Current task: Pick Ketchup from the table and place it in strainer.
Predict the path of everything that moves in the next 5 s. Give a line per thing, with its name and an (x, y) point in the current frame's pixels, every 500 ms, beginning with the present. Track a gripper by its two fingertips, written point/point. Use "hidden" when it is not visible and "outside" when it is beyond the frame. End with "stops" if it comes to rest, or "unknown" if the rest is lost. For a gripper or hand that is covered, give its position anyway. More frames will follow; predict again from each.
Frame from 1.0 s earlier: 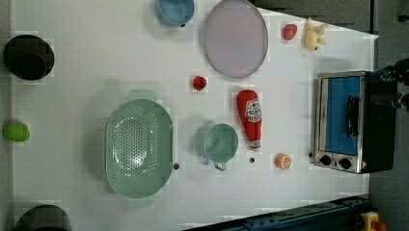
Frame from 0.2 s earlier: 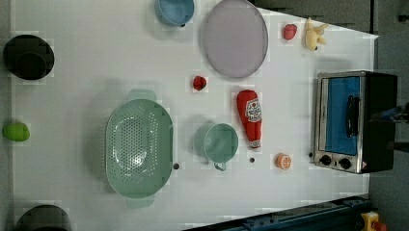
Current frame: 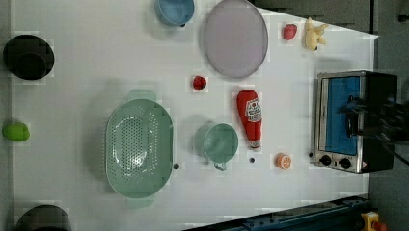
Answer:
red ketchup bottle: (250, 117) (250, 117) (250, 117) (249, 117) (251, 116) (272, 111) (293, 110) (257, 123) (192, 151) (148, 147) (137, 146)
black robot gripper: (338, 108)/(357, 133) (321, 88)/(325, 116) (300, 93)/(305, 119) (277, 101)/(280, 121) (260, 108)/(262, 122) (282, 102)/(284, 118) (306, 100)/(308, 118) (270, 113)/(273, 130) (205, 140)/(210, 158) (187, 132)/(199, 156) (215, 119)/(232, 142)

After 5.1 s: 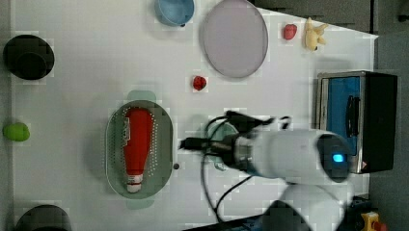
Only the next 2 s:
black robot gripper: (226, 115)/(244, 138) (274, 109)/(299, 130) (368, 106)/(378, 138) (381, 114)/(395, 146) (380, 114)/(395, 146)

